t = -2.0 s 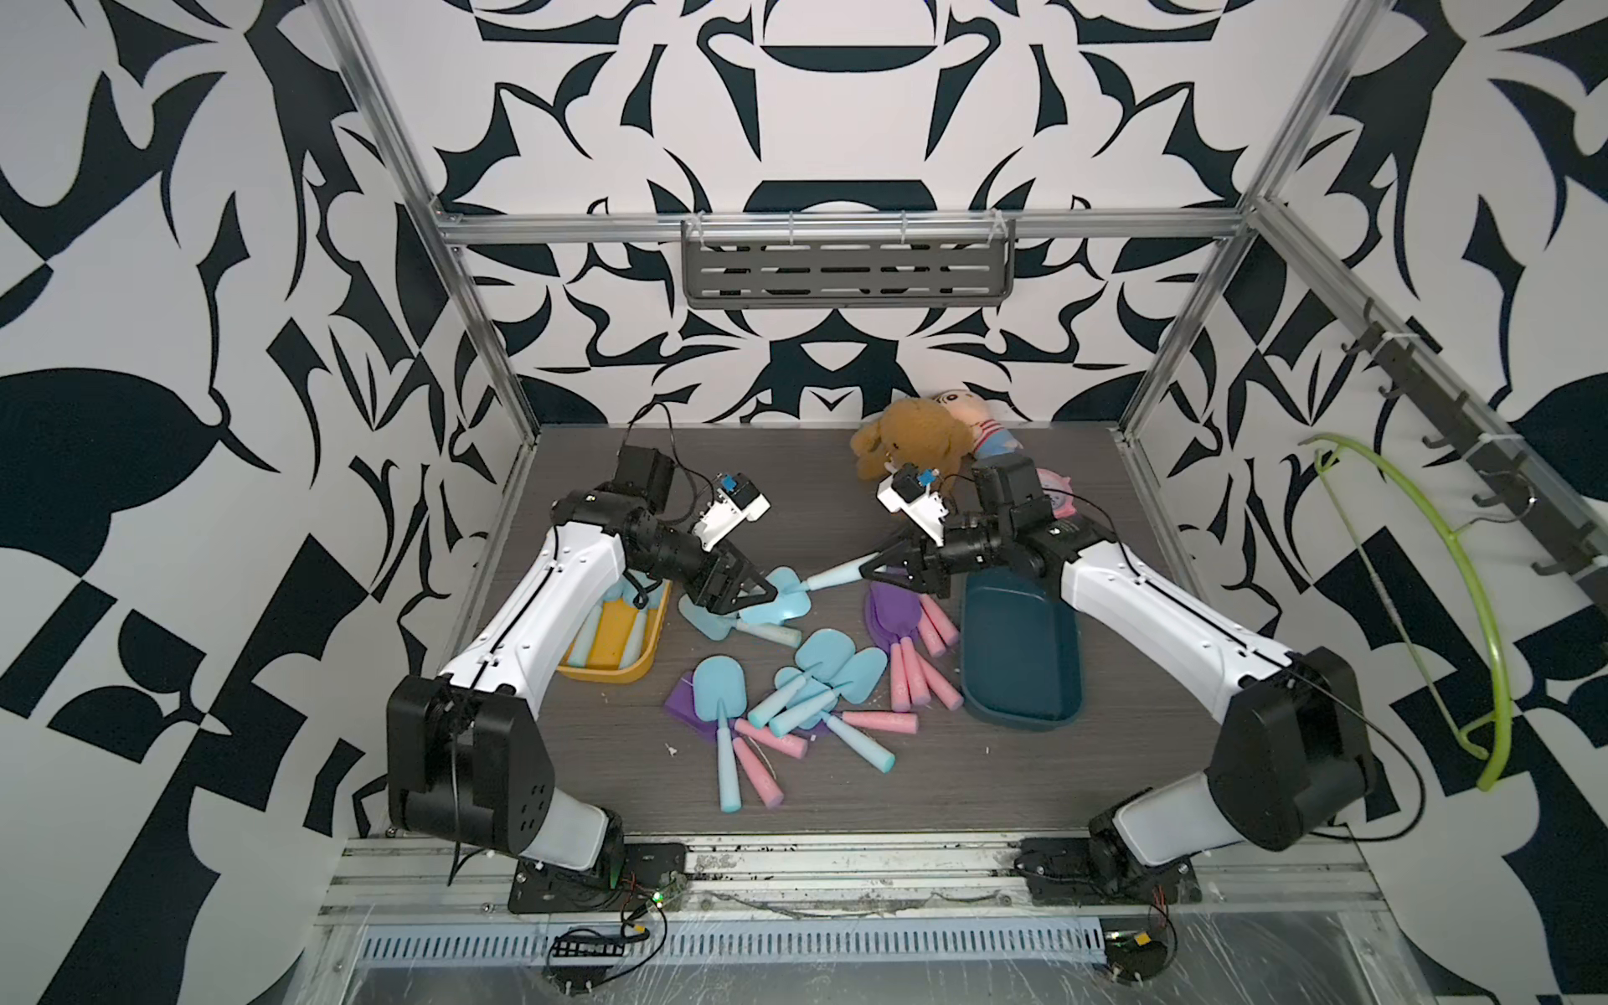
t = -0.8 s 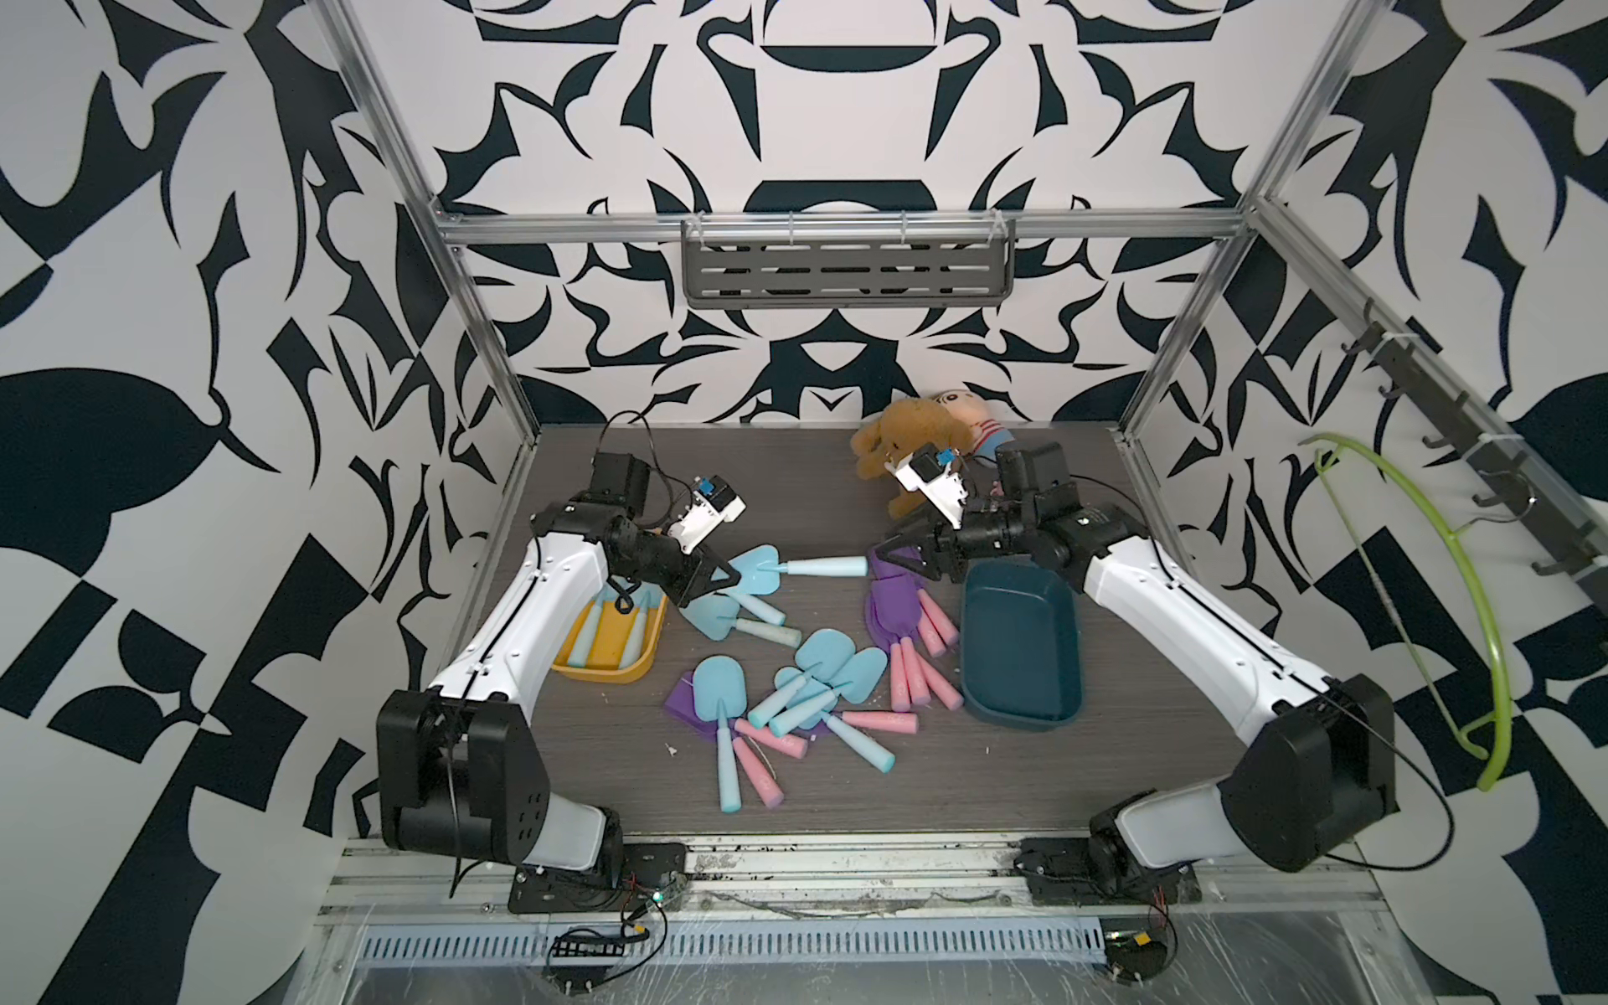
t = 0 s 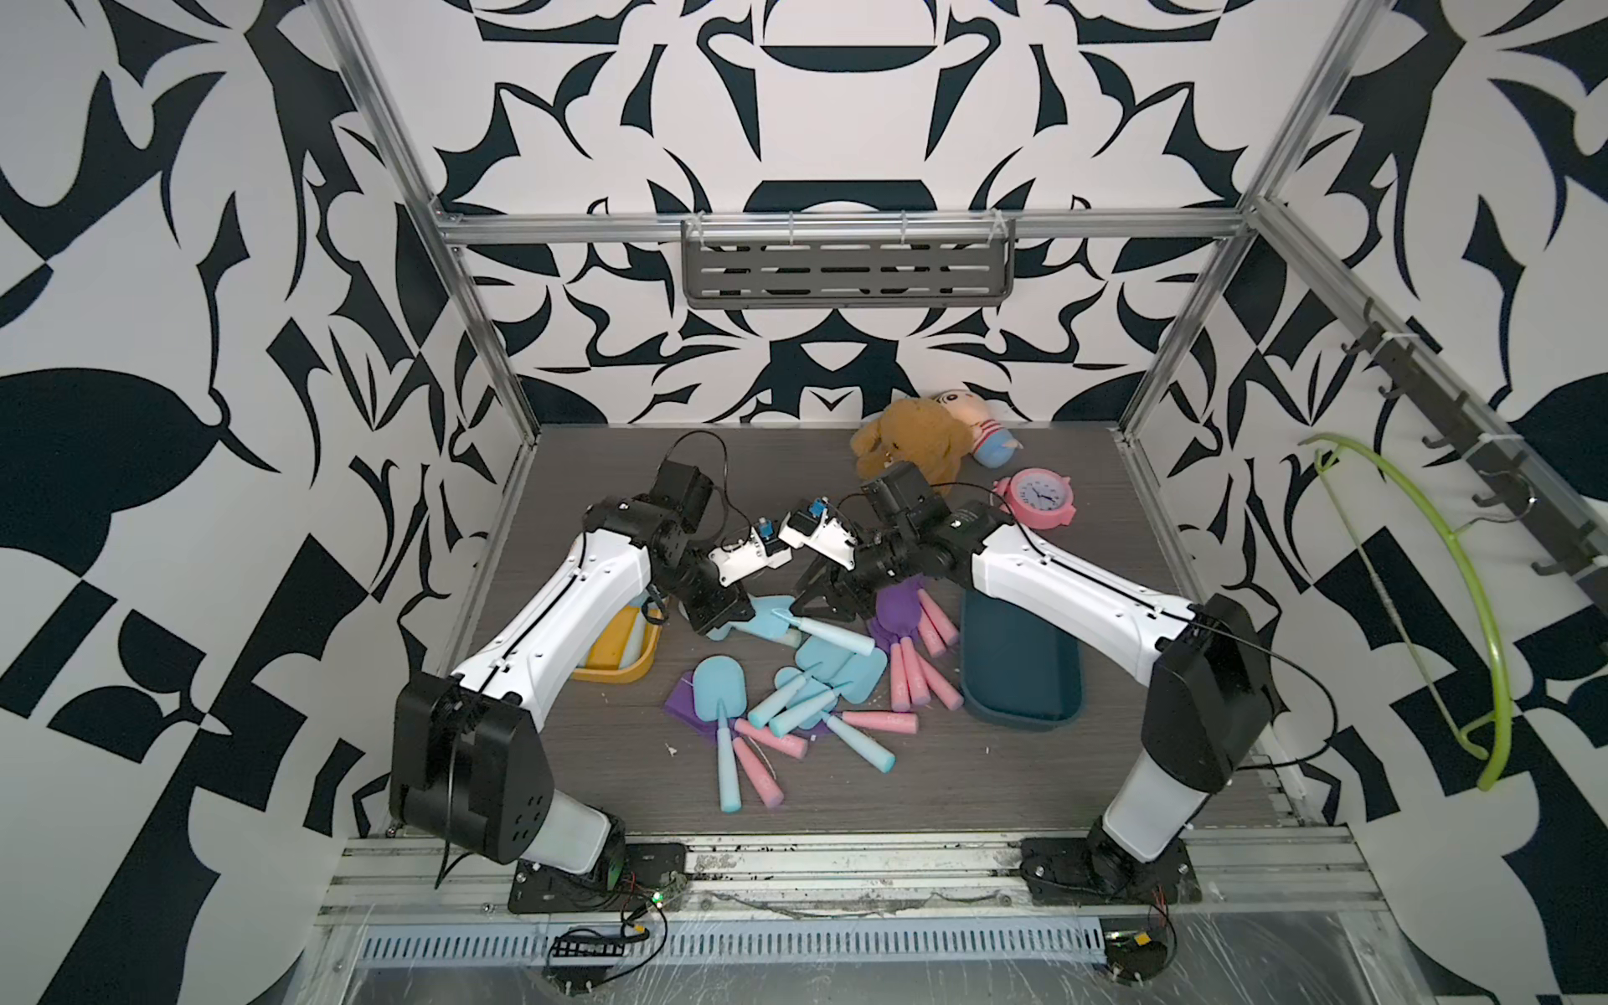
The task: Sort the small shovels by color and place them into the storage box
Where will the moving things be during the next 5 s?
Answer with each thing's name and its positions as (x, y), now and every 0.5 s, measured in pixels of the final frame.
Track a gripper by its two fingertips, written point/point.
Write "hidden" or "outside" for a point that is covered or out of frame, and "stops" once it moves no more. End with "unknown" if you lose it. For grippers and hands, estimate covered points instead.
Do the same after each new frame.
light blue shovel: (804, 628) (812, 628) (814, 621) (817, 599) (814, 572) (804, 546) (798, 530) (796, 523) (794, 523) (727, 534) (627, 575)
robot's left gripper: (749, 614)/(749, 614) (756, 616)/(756, 617) (758, 612)/(758, 612) (754, 594)/(764, 613) (734, 538)/(754, 544) (758, 542)/(779, 541) (784, 561)/(800, 556) (799, 561)/(811, 557) (801, 560)/(809, 558) (730, 571)/(741, 571) (609, 615)/(622, 617)
robot's right gripper: (793, 611)/(798, 591) (796, 593)/(800, 576) (799, 599)/(801, 585) (797, 590)/(797, 590) (820, 548)/(820, 548) (816, 528)/(817, 528) (806, 518)/(806, 518) (801, 510)/(801, 510) (796, 510)/(804, 511) (826, 508)/(858, 511) (840, 539)/(873, 538)

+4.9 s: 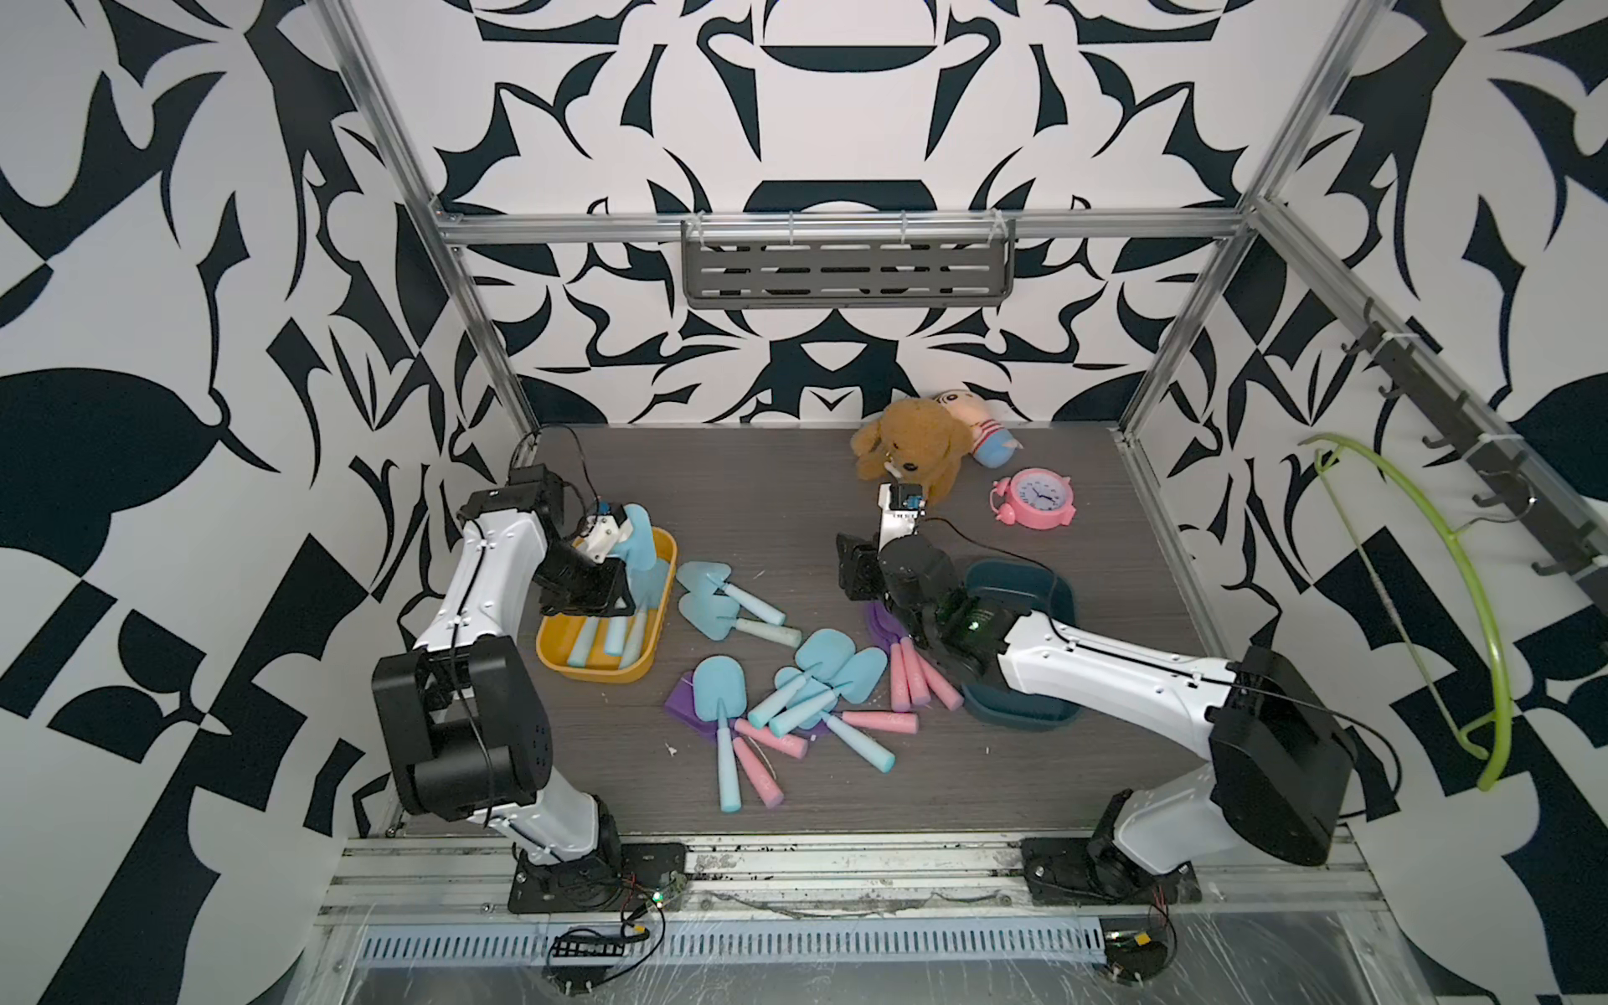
light blue shovel: (628, 570) (621, 593) stops
light blue shovel: (726, 590) (726, 590) (726, 590) (726, 590) (726, 590) (726, 590) (726, 590) (726, 590) (740, 578) (780, 533) (824, 474)
robot's left gripper: (618, 611)/(631, 612) (603, 626)/(615, 628) (601, 632)/(615, 633) (592, 636)/(619, 638) (616, 593)/(652, 597) (651, 605)/(685, 611) (620, 608)/(657, 611) (615, 605)/(652, 606) (617, 605)/(654, 605) (655, 552)/(685, 553) (759, 496)/(775, 502)
robot's right gripper: (841, 538)/(874, 537) (842, 544)/(875, 541) (845, 549)/(878, 546) (846, 549)/(879, 545) (832, 559)/(861, 550) (790, 593)/(809, 574) (752, 595)/(768, 576) (730, 599)/(744, 581) (726, 587)/(731, 581) (784, 523)/(791, 518) (823, 480)/(829, 477)

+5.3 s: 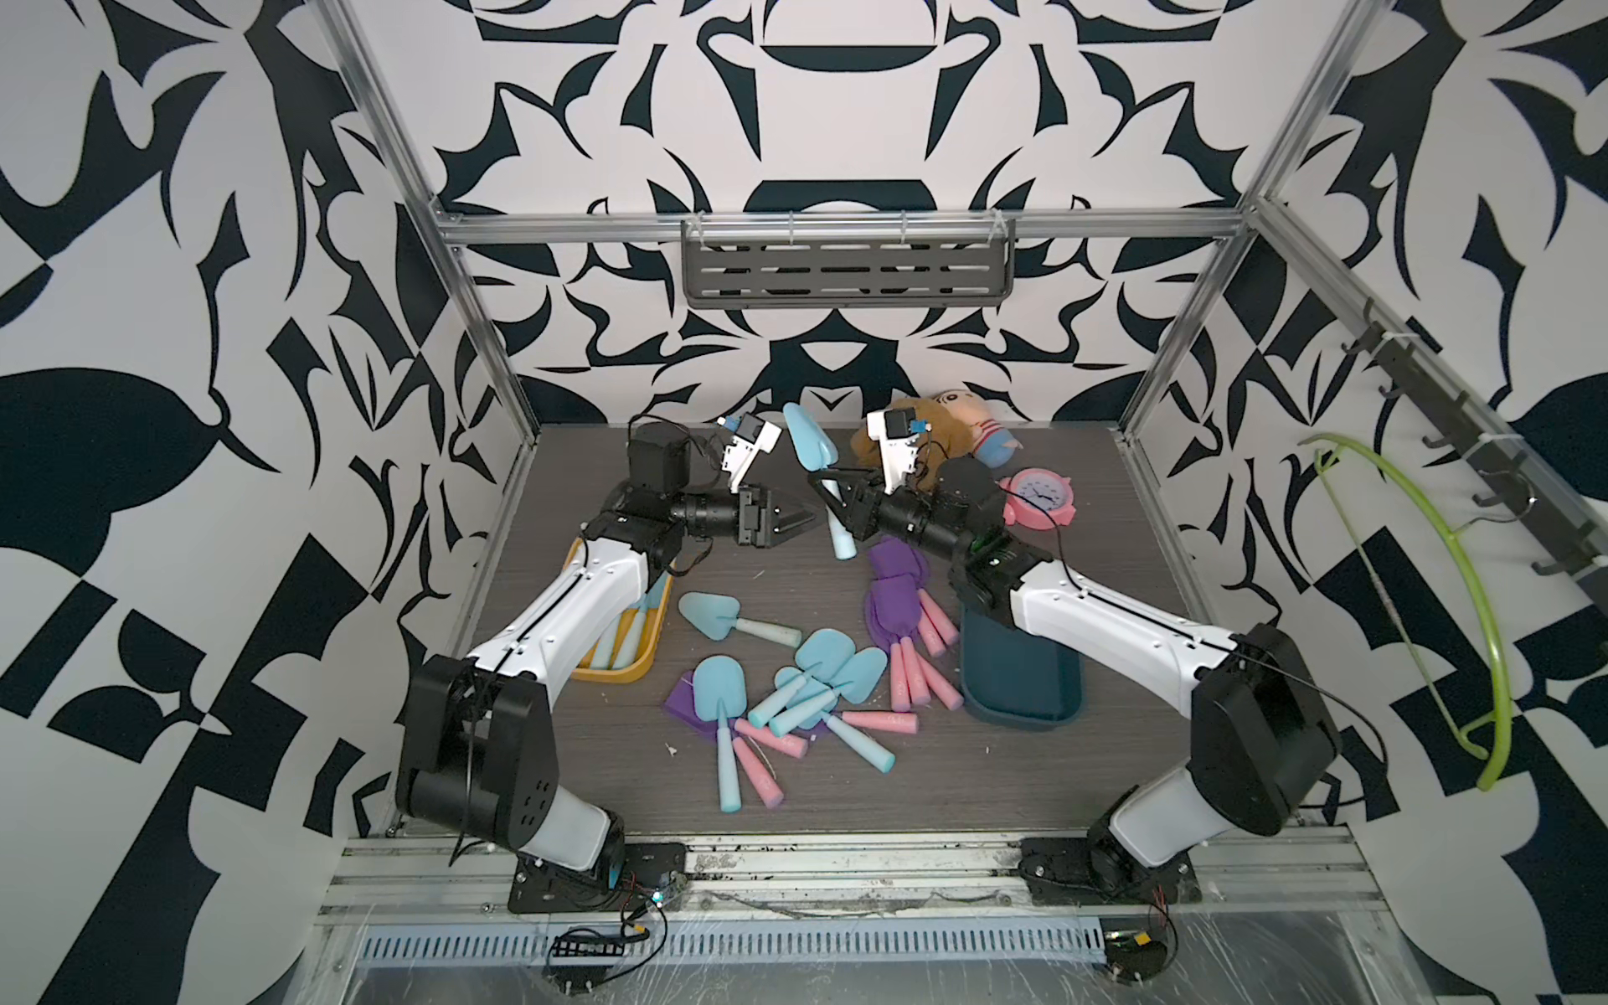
light blue shovel: (819, 470) (815, 457) (806, 479) (792, 523) (779, 567) (775, 577) (776, 578) (782, 586) (773, 586) (759, 584) (680, 578)
robot's left gripper: (810, 509)/(823, 515) (831, 521)/(839, 527) (838, 530)/(841, 533) (795, 547)/(804, 554) (716, 601)/(722, 616) (699, 581)/(703, 597) (703, 588)/(706, 603) (723, 579)/(738, 616) (750, 592)/(766, 622) (751, 600)/(756, 608) (666, 579)/(676, 582)
robot's right gripper: (812, 479)/(818, 476) (810, 471)/(816, 468) (810, 460)/(815, 458) (829, 483)/(848, 477) (840, 502)/(864, 499) (831, 556)/(853, 561) (821, 568)/(821, 568) (825, 566)/(825, 566) (818, 577)/(818, 577) (812, 570)/(812, 570) (807, 553)/(829, 556)

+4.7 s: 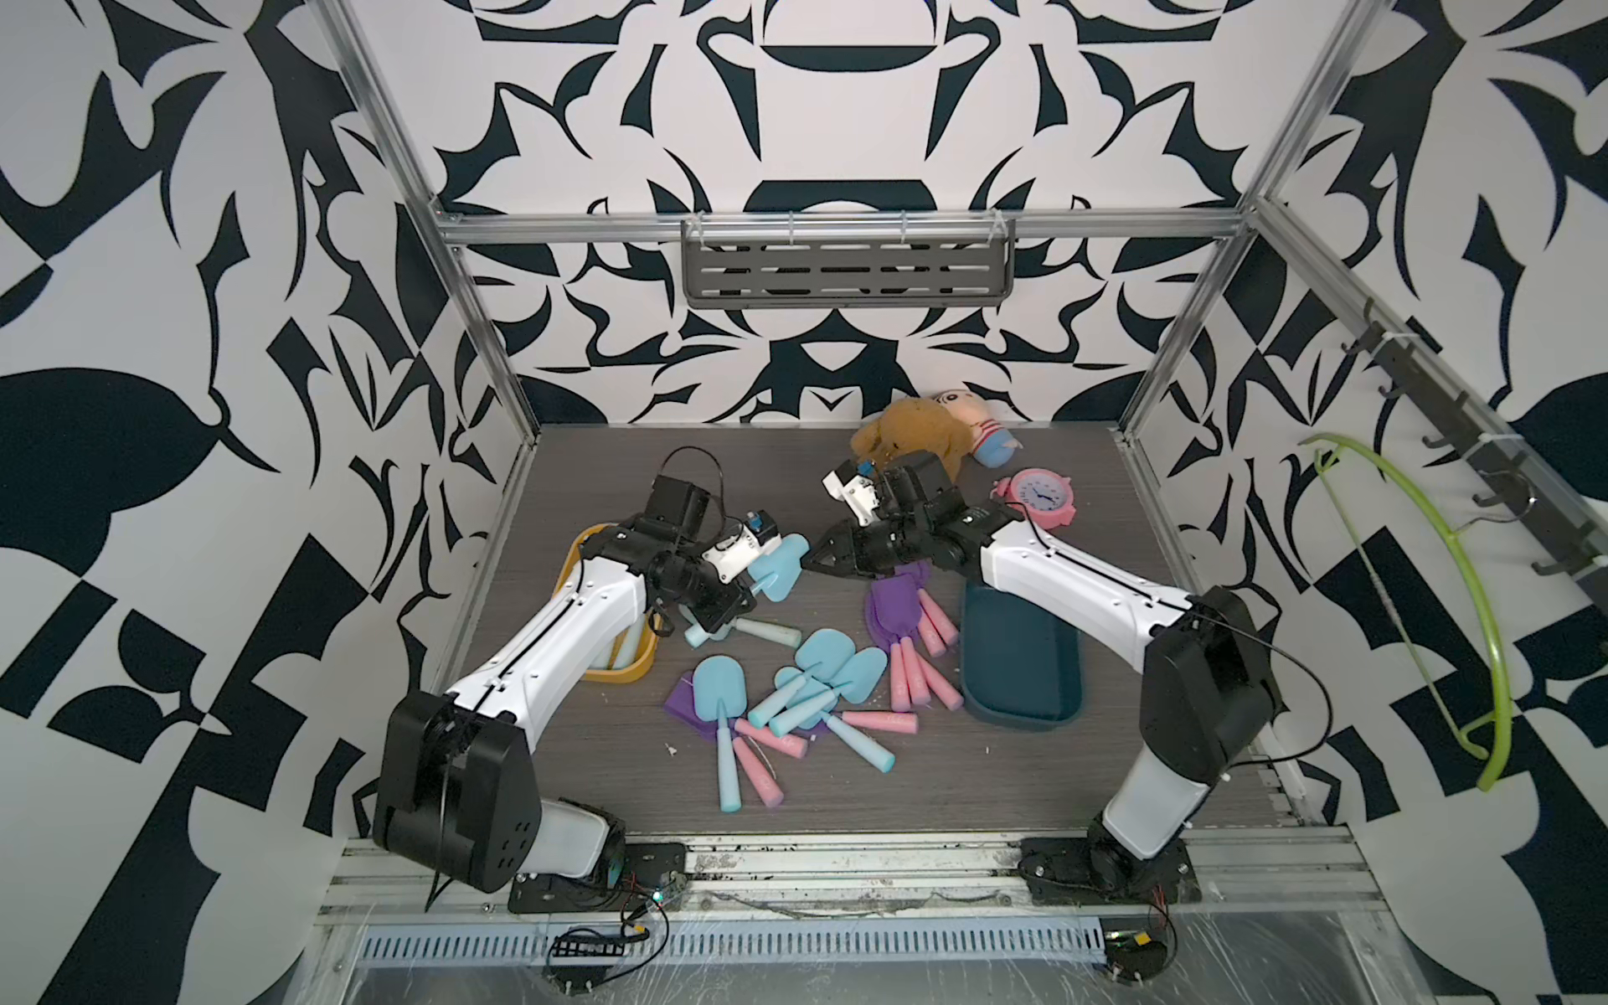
light blue shovel: (754, 583) (630, 575) (598, 591) (598, 601) stops
light blue shovel: (734, 621) (734, 621) (734, 621) (734, 621) (734, 621) (734, 621) (734, 621) (736, 617) (749, 600) (761, 590) (789, 538)
robot's left gripper: (743, 595)/(749, 602) (614, 587)/(625, 587) (596, 607)/(606, 606) (589, 611)/(607, 610) (582, 601)/(613, 600) (630, 586)/(663, 593) (636, 588)/(670, 596) (640, 587)/(673, 595) (642, 589)/(676, 595) (649, 586)/(680, 592) (668, 541)/(697, 546)
robot's right gripper: (805, 562)/(812, 564) (811, 563)/(833, 566) (817, 582)/(840, 583) (822, 586)/(845, 586) (829, 586)/(852, 585) (810, 592)/(834, 581) (763, 619)/(784, 603) (742, 629)/(761, 613) (753, 615)/(765, 604) (770, 604)/(777, 599) (788, 557)/(798, 553)

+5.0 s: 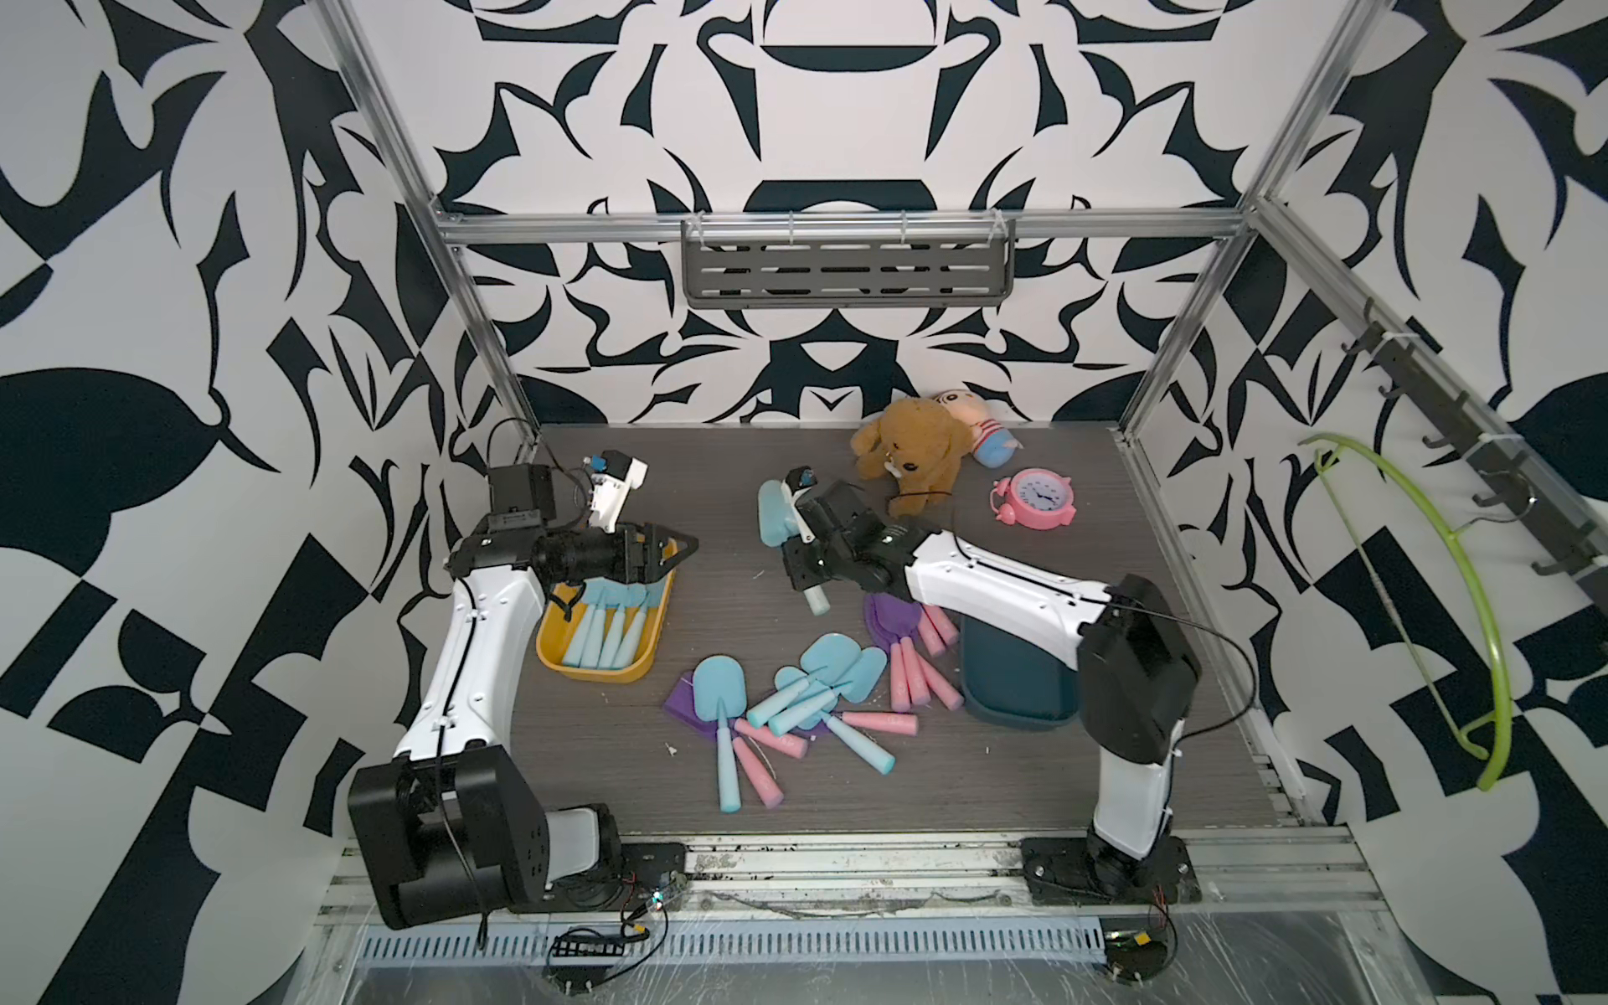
light blue shovel: (789, 538) (799, 517) (793, 502) (781, 500) (775, 506) (770, 514) (769, 520) (769, 520) (770, 524) (774, 534) (778, 543)
robot's left gripper: (668, 541)/(697, 546) (753, 558)/(775, 563) (773, 570)/(788, 570) (779, 568)/(790, 567) (781, 576)/(786, 577) (779, 588)/(780, 592) (779, 592)/(778, 597) (776, 593)/(775, 598) (766, 581)/(775, 594) (756, 565)/(778, 585) (765, 578)/(784, 594)
robot's right gripper: (788, 557)/(798, 553) (793, 532)/(802, 532) (784, 521)/(793, 521) (769, 518)/(777, 519) (767, 519)/(787, 517) (782, 507)/(798, 497) (803, 488)/(816, 477) (773, 475)/(774, 473) (816, 481)/(816, 481) (830, 505)/(830, 505) (805, 514)/(805, 514)

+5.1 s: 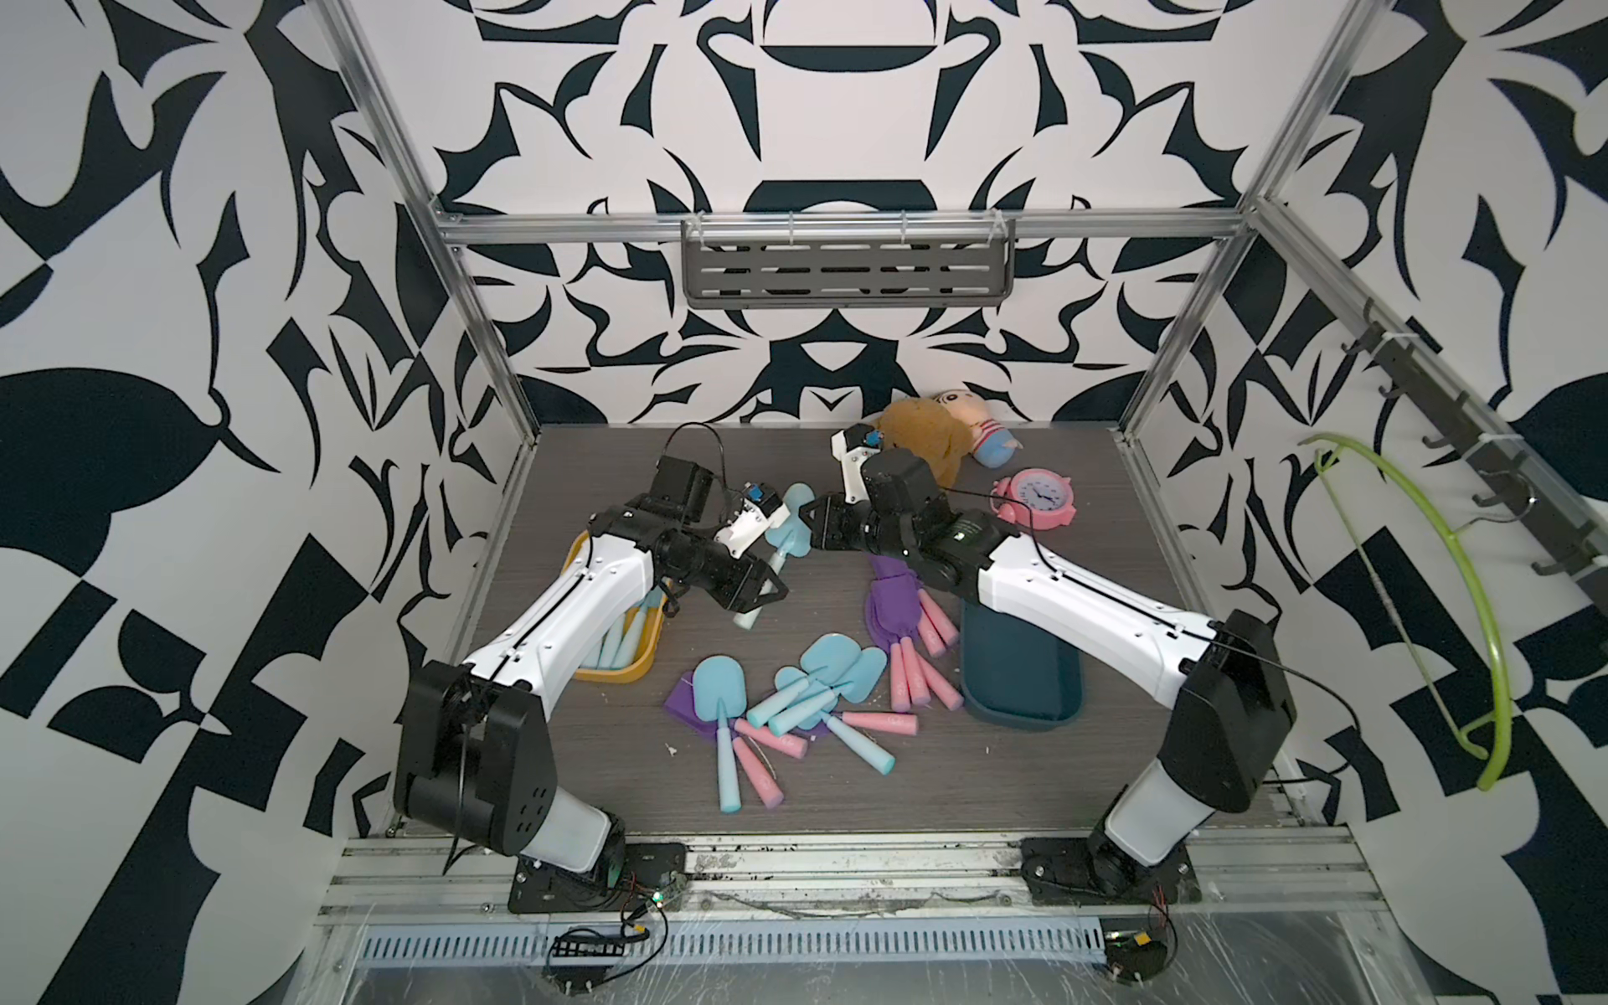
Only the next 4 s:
light blue shovel: (779, 545) (772, 548) (744, 555) (649, 569) (633, 597) stops
robot's left gripper: (765, 578)/(782, 592) (758, 573)/(777, 587) (753, 573)/(761, 578) (630, 600)/(640, 601) (628, 618)/(639, 618) (632, 623)/(651, 621) (625, 621)/(651, 619) (610, 591)/(648, 595) (632, 606)/(665, 616)
robot's right gripper: (804, 512)/(804, 512) (797, 523)/(798, 523) (787, 522)/(801, 523) (797, 542)/(818, 543) (800, 548)/(820, 549) (801, 551)/(822, 551) (803, 551)/(823, 551) (793, 565)/(811, 563) (741, 636)/(756, 633)

